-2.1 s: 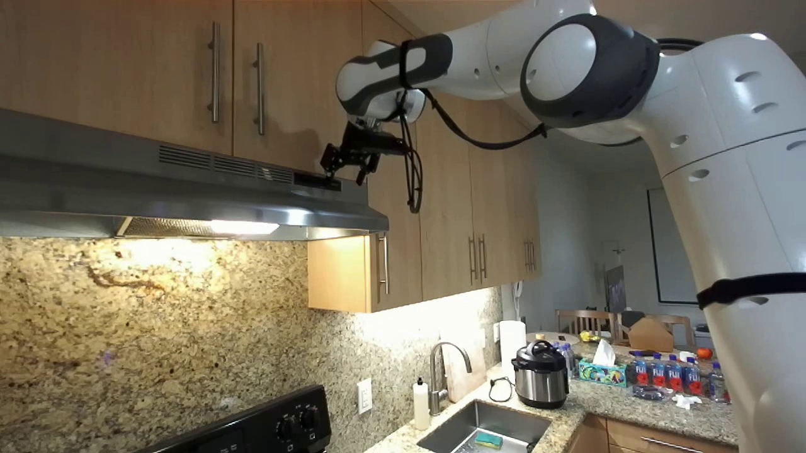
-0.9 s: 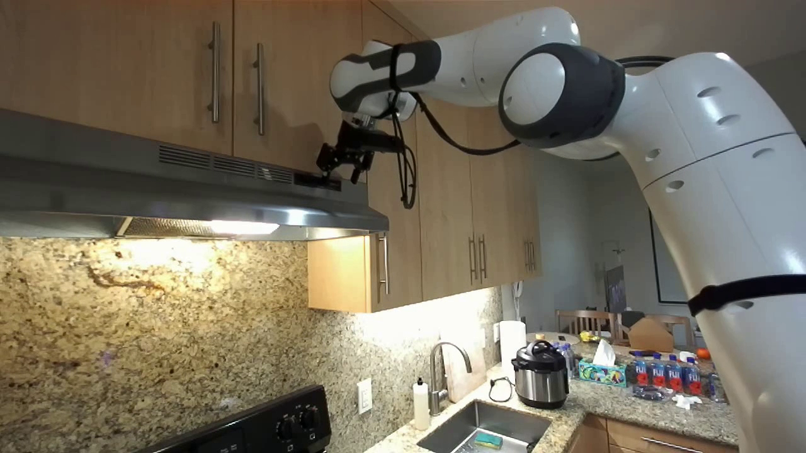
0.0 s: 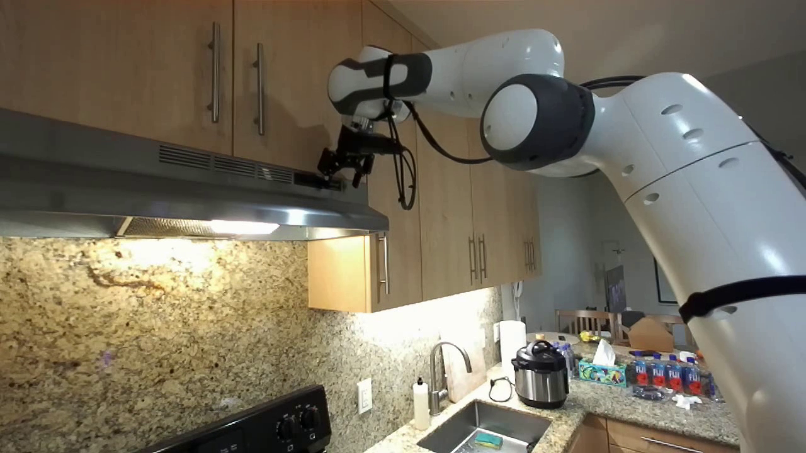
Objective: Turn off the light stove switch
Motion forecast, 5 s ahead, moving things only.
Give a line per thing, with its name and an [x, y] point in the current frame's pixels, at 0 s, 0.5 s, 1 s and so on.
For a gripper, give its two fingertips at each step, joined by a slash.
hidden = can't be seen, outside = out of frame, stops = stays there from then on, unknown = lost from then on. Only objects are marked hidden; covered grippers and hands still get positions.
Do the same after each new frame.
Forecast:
gripper: [355, 187]/[328, 188] [355, 187]/[328, 188] [354, 184]/[328, 184] [351, 184]/[325, 185] [350, 183]/[324, 184] [352, 184]/[326, 184] [352, 184]/[326, 185] [356, 187]/[331, 187] [362, 190]/[337, 191] [362, 178]/[337, 178] [356, 167]/[330, 166]

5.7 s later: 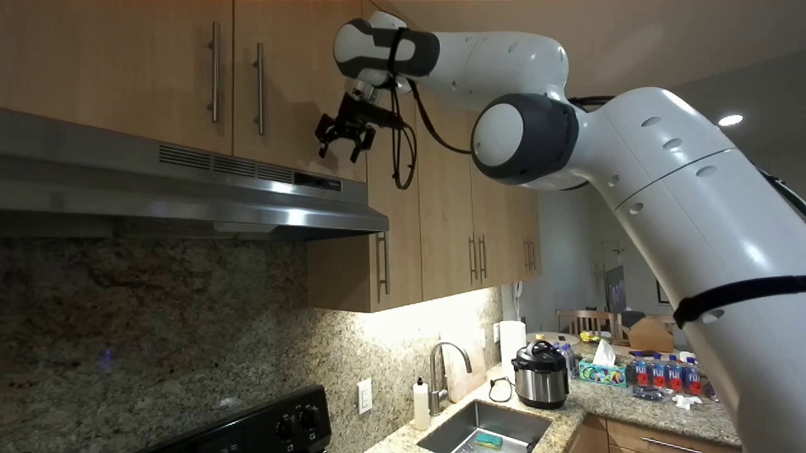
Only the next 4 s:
gripper: [352, 162]/[323, 157] [374, 169]/[344, 166] [380, 170]/[350, 167] [378, 177]/[349, 172] [381, 190]/[352, 185] [390, 184]/[360, 176] [406, 205]/[375, 198] [426, 242]/[393, 236] [430, 251]/[396, 245]

